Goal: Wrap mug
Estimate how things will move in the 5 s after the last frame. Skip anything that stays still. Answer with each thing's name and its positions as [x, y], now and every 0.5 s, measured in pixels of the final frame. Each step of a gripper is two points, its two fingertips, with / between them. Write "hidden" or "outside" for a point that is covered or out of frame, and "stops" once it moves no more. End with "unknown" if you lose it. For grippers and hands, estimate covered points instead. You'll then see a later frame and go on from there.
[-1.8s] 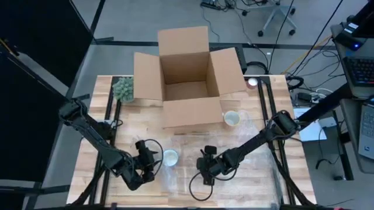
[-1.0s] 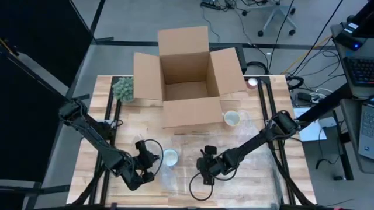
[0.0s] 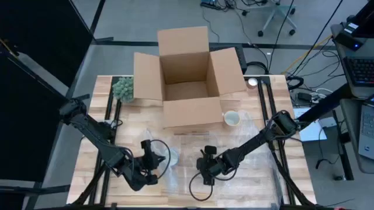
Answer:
left gripper: [165, 157]/[165, 159] [165, 157]/[165, 159] [165, 157]/[165, 159] [165, 157]/[165, 159] [165, 157]/[165, 159] [165, 157]/[165, 159] [169, 155]/[169, 157] [174, 151]/[174, 153] [174, 151]/[174, 153] [173, 153]/[173, 155] [172, 155]/[172, 157]
right gripper: [198, 161]/[198, 167] [198, 161]/[198, 167] [196, 162]/[196, 170] [192, 168]/[193, 178] [185, 179]/[186, 190] [178, 177]/[178, 187] [180, 173]/[181, 183] [186, 167]/[186, 178] [188, 156]/[189, 167] stops

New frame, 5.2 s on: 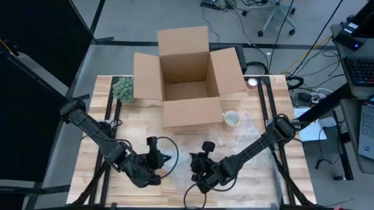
patterned mug: [177, 160] [178, 162] [180, 163] [182, 166] [186, 171] [189, 175] [189, 176] stops
left gripper: [171, 156]/[171, 158] [166, 157]/[166, 159] [161, 157]/[161, 159] [160, 157]/[161, 159] [166, 156]/[167, 158] [170, 155]/[171, 157] [170, 155]/[170, 158] [170, 156]/[171, 158] [170, 157]/[171, 160] [164, 160]/[165, 162] [156, 158]/[156, 160]
right gripper: [190, 153]/[191, 166] [190, 153]/[191, 166] [189, 153]/[191, 166] [189, 153]/[190, 166] [189, 153]/[190, 165] [189, 152]/[190, 165] [189, 152]/[190, 165] [189, 152]/[190, 165] [189, 152]/[190, 165] [184, 154]/[186, 165] [171, 157]/[175, 165]

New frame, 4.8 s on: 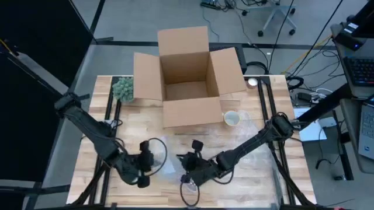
patterned mug: [191, 177] [191, 178] [191, 178] [191, 178] [191, 178] [190, 178] [188, 178] [185, 176] [181, 171] [178, 164] [180, 165]
clear bubble wrap sheet: [188, 163] [183, 164] [183, 164] [181, 163] stops
left gripper: [157, 161]/[157, 163] [154, 152]/[154, 154] [154, 153]/[154, 155] [153, 153]/[153, 155] [153, 153]/[153, 155] [154, 154]/[154, 155] [157, 157]/[157, 159] [164, 164]/[164, 166] stops
right gripper: [176, 155]/[181, 164] [164, 159]/[167, 167] [159, 159]/[161, 170] [193, 159]/[195, 170] [205, 166]/[205, 178] [200, 166]/[200, 177] [196, 168]/[198, 178] [190, 165]/[193, 173] [185, 162]/[186, 168] [177, 156]/[179, 162] [177, 158]/[179, 163]

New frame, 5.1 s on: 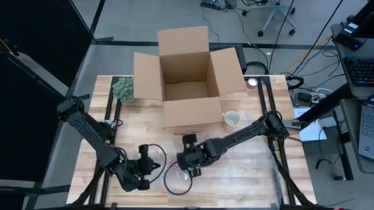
patterned mug: [181, 165] [181, 164] [182, 163] [179, 162] [174, 163] [170, 164] stops
left gripper: [161, 164]/[161, 166] [162, 165]/[162, 167] [162, 164]/[162, 166] [162, 163]/[162, 165] [162, 164]/[162, 165] [155, 165]/[156, 168] [135, 169]/[140, 174] [125, 170]/[133, 176] [122, 170]/[132, 177] [124, 170]/[131, 176] [128, 171]/[130, 173]
right gripper: [178, 158]/[179, 163] [177, 157]/[179, 162] [178, 156]/[180, 161] [174, 154]/[176, 161] [169, 153]/[170, 161] [174, 154]/[175, 163] [194, 158]/[194, 168] [202, 160]/[201, 170] stops

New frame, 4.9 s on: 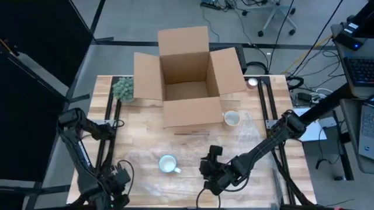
clear bubble wrap sheet: [174, 167] [181, 167] [187, 168] stops
left gripper: [124, 172]/[126, 174] [144, 167]/[146, 169] [169, 165]/[169, 167] [174, 167]/[174, 169] [174, 166]/[174, 168] [173, 163]/[173, 165] [173, 162]/[173, 164] [174, 163]/[174, 164] [173, 161]/[173, 164] [171, 159]/[170, 167] [167, 161]/[165, 172]
right gripper: [200, 159]/[200, 170] [198, 157]/[198, 169] [195, 161]/[195, 172] [185, 165]/[185, 175] [177, 162]/[178, 173] [178, 161]/[178, 172] [175, 158]/[177, 169] [170, 154]/[172, 166] [171, 155]/[172, 166] stops

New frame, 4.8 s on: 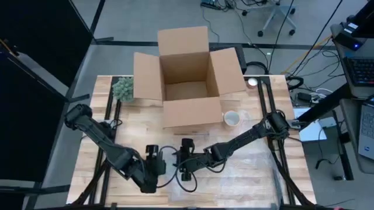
left gripper: [165, 161]/[164, 172] [168, 161]/[167, 172] [171, 160]/[170, 172] [173, 160]/[172, 172] [174, 159]/[171, 172] [170, 159]/[167, 169] [173, 159]/[170, 172] [176, 160]/[174, 172] [176, 160]/[174, 173] [173, 156]/[171, 167] [166, 147]/[167, 155]
right gripper: [172, 154]/[172, 165] [174, 154]/[175, 165] [177, 154]/[177, 166] [174, 157]/[175, 168] [172, 160]/[172, 171] stops

